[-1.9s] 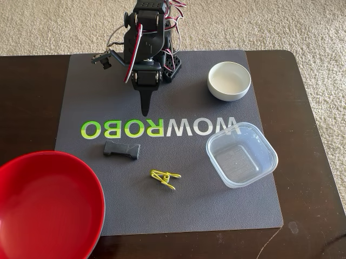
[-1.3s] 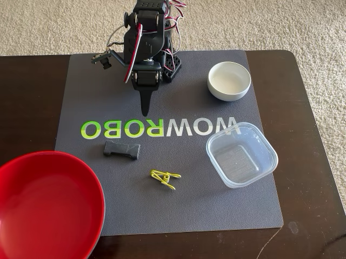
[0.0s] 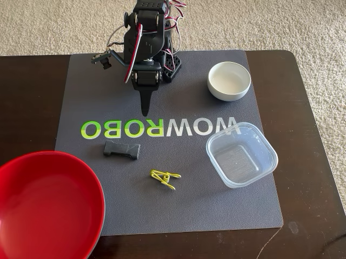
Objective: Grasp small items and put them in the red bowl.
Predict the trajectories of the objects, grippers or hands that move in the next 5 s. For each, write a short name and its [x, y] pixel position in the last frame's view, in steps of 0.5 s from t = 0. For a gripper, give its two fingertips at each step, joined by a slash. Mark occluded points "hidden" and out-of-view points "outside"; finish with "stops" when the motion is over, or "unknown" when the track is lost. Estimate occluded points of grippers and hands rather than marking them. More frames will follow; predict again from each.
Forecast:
clear plastic container: [242, 155] [242, 155] [242, 155] [242, 155] [242, 155] [242, 155] [242, 155] [242, 155] [242, 155] [242, 155] [161, 158]
black robot gripper: [145, 116]/[145, 113] [145, 116]/[145, 113] [145, 116]/[145, 113] [145, 116]/[145, 113] [145, 116]/[145, 113] [145, 116]/[145, 113] [155, 117]/[154, 115] [172, 119]/[169, 120] [194, 126]/[187, 127] [225, 147]/[209, 140] [149, 142]/[138, 137]

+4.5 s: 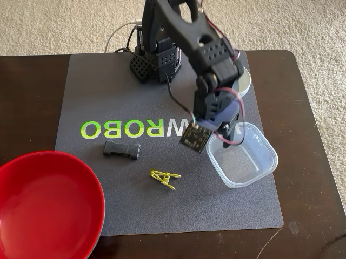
clear plastic container: [242, 155] [161, 158] [80, 161] [17, 169] [28, 195] [39, 221] [41, 226] stops
small white bowl: [229, 81] [229, 81] [229, 81] [229, 81] [229, 81] [229, 81] [229, 81] [229, 81] [230, 86] [231, 100] [198, 136]
black robot gripper: [225, 147]/[209, 140] [149, 142]/[138, 137] [73, 138]/[66, 134] [25, 130]/[21, 128] [89, 107]/[84, 110] [153, 84]/[146, 92] [192, 88]/[179, 99] [221, 79]/[206, 93] [222, 91]/[211, 102] [217, 104]/[210, 110] [182, 130]/[178, 130]

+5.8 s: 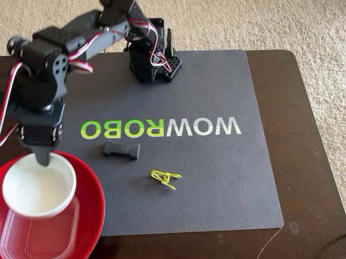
small white bowl: [39, 185] [41, 208] [43, 226] stops
yellow wire clip: [165, 178] [165, 178] [165, 178] [165, 179] [165, 180] [165, 179] [181, 174] [191, 171] hidden hidden [218, 137]
black robot gripper: [44, 166]/[45, 160] [107, 169]/[106, 162] [159, 174]/[157, 164] [167, 183]/[165, 170] [163, 185]/[162, 170] [157, 186]/[158, 171] [172, 180]/[171, 170] [194, 168]/[191, 163] [217, 152]/[214, 148] [219, 143]/[215, 140] [221, 134]/[216, 132]

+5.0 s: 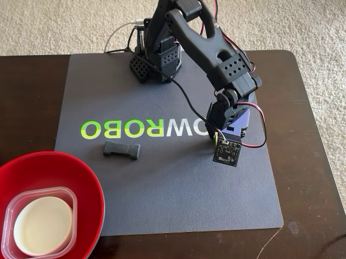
yellow wire clip: [218, 137] [158, 143] [95, 157] [36, 202] [38, 229] stops
black plastic buckle: [122, 150] [122, 150] [122, 150] [122, 150] [122, 150] [122, 150] [122, 150] [109, 158] [87, 171] [65, 184] [56, 196]
black robot gripper: [221, 134]/[216, 132] [159, 146]/[158, 141] [94, 164]/[95, 158] [33, 198]/[36, 191] [78, 169]/[80, 161] [116, 149]/[117, 139] [114, 155]/[116, 141] [101, 165]/[103, 150] [78, 178]/[80, 165] [55, 191]/[58, 180] [68, 181]/[70, 171]

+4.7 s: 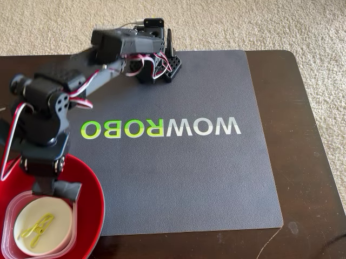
black plastic buckle: [57, 189] [56, 200] [54, 210] [53, 220] stops
black robot gripper: [45, 196]/[49, 186] [82, 170]/[85, 162] [119, 144]/[120, 138] [156, 118]/[156, 115] [151, 125]/[151, 122] [149, 129]/[149, 126] stops

